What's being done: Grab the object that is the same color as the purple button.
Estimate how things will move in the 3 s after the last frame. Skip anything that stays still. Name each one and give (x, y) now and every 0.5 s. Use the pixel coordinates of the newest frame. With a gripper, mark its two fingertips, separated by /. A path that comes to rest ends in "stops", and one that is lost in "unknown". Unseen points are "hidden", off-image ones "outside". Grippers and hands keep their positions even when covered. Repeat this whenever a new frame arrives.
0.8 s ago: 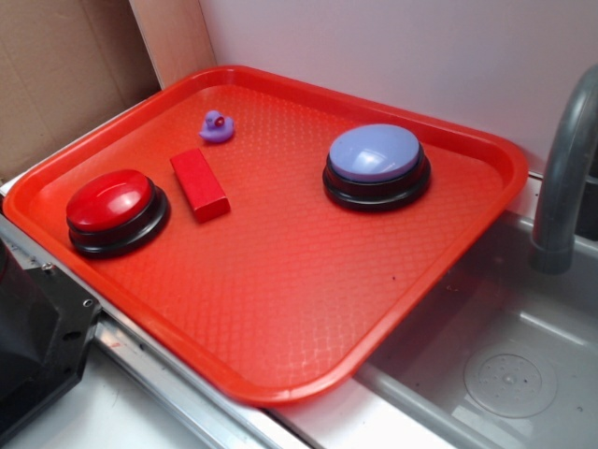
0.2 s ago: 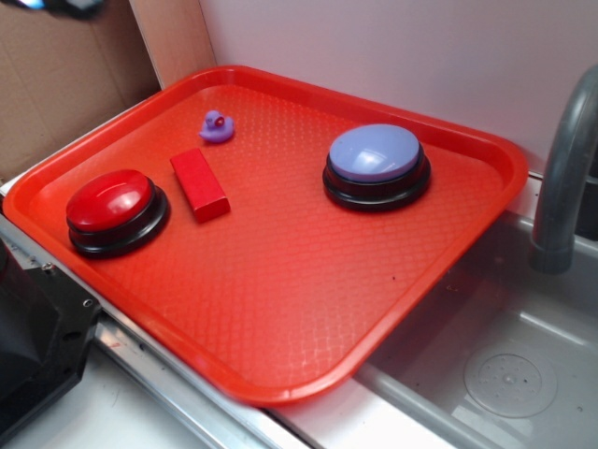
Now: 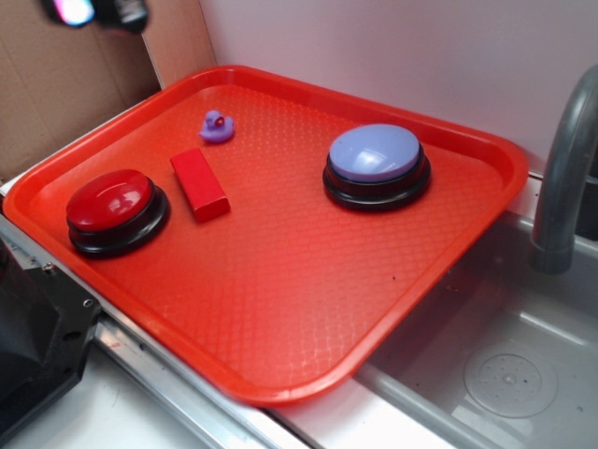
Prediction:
purple rubber duck: (217, 127) (217, 127) (217, 127) (217, 127) (217, 127) (218, 130) (175, 103)
robot's right gripper: (89, 31)/(136, 36) (168, 42)/(210, 50) (188, 104)/(225, 118) (198, 114)/(234, 129) (201, 120)/(238, 136) (222, 129)/(258, 146) (188, 112)/(217, 122)

